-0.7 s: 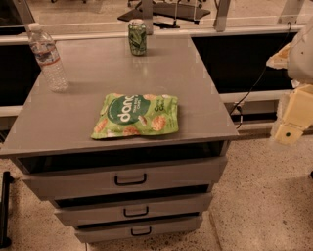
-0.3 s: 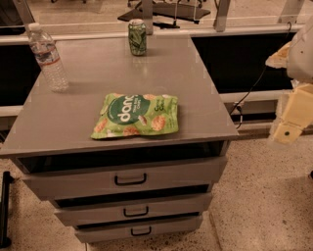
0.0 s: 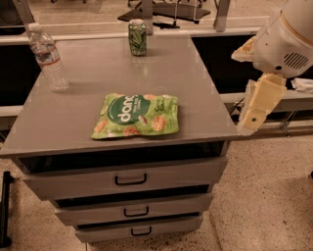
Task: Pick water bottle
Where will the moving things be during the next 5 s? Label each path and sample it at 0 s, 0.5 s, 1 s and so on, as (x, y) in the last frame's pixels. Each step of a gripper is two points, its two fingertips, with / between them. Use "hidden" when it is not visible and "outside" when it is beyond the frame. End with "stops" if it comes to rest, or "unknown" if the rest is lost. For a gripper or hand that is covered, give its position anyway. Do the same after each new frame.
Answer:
robot gripper: (244, 132)/(233, 57) (184, 112)/(177, 44) (160, 104)/(155, 39) (149, 100)/(147, 36) (116, 88)/(122, 26) (89, 74)/(98, 19) (63, 69)/(77, 20) (43, 71)/(61, 28) (36, 72)/(57, 35) (35, 70)/(54, 40) (36, 65)/(50, 45)

